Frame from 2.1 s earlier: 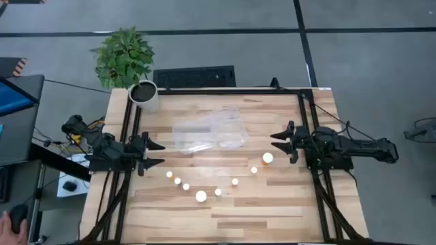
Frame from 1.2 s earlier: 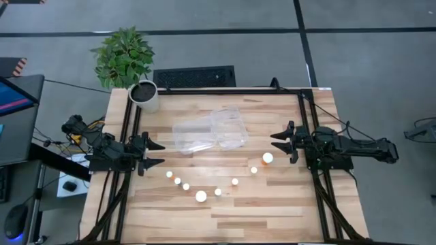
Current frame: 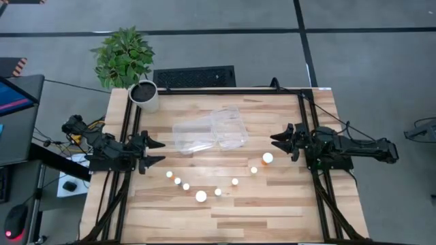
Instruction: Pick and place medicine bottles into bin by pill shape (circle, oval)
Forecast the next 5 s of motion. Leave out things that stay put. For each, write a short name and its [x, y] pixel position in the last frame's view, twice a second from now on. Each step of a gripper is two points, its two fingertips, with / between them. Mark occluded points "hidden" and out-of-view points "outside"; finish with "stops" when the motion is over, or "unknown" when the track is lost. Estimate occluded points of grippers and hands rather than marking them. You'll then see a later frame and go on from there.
robot's left gripper: [165, 146]/[165, 157] [165, 144]/[165, 151] [163, 139]/[165, 145] [161, 133]/[164, 140] [160, 133]/[159, 142] [159, 136]/[158, 147] [168, 142]/[169, 155] stops
robot's right gripper: [271, 143]/[270, 137] [271, 143]/[270, 137] [270, 141]/[270, 136] [273, 137]/[273, 131] [275, 127]/[276, 118] [271, 134]/[274, 123] [276, 146]/[279, 137] [268, 161]/[271, 147] [266, 163]/[268, 148] stops

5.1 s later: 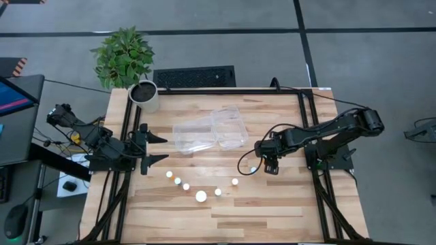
large orange medicine bottle with white cap: [266, 159] [266, 159] [262, 150] [254, 132] [241, 120] [232, 121] hidden hidden hidden hidden [231, 120]
robot's right gripper: [267, 162]/[269, 152] [267, 161]/[268, 152] [266, 157]/[268, 148] [256, 132]/[258, 122] [244, 119]/[245, 109] [233, 126]/[233, 116] stops

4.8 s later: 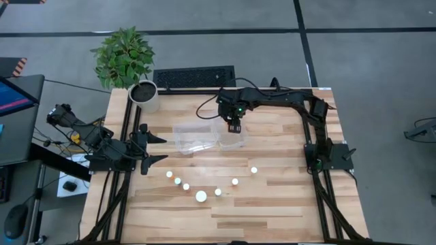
robot's right gripper: [231, 124]/[231, 116] [231, 124]/[232, 114] [246, 132]/[246, 120] [264, 162]/[266, 149] [256, 173]/[257, 160] [254, 176]/[255, 164] [253, 176]/[254, 164] [253, 172]/[254, 166] [254, 172]/[254, 167] [244, 162]/[244, 156] [221, 136]/[221, 131]

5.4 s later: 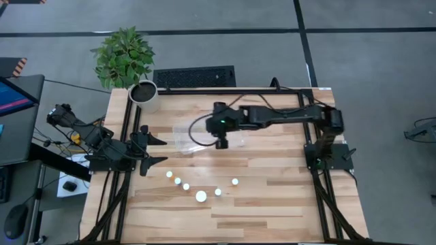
robot's right gripper: [208, 130]/[208, 125] [204, 126]/[204, 121] [206, 129]/[206, 124] [205, 131]/[205, 124] [204, 131]/[205, 124] [194, 135]/[194, 128] [197, 135]/[197, 129] [198, 137]/[198, 130] [199, 134]/[199, 131] [195, 134]/[195, 131] [188, 134]/[188, 131]

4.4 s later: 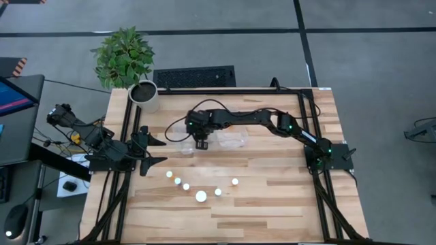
small yellowish medicine bottle with white cap: hidden hidden [178, 134] [168, 141] [183, 141] [206, 139] [243, 125] [246, 129] [239, 138] [220, 148] [213, 151]
robot's left gripper: [166, 145]/[167, 158] [166, 145]/[167, 158] [164, 138]/[167, 152] [164, 135]/[167, 149] [169, 138]/[169, 153] [171, 140]/[171, 156] [175, 143]/[175, 159] [178, 143]/[179, 159] [203, 145]/[203, 161] [212, 145]/[211, 160] [211, 146]/[210, 161]
robot's right gripper: [196, 135]/[197, 132] [190, 132]/[190, 129] [182, 135]/[181, 131] [172, 146]/[171, 142] [172, 158]/[169, 153] [216, 139]/[213, 135] [257, 129]/[255, 125] [255, 130]/[254, 126] [238, 144]/[236, 139] [216, 152]/[215, 148] [212, 155]/[210, 150]

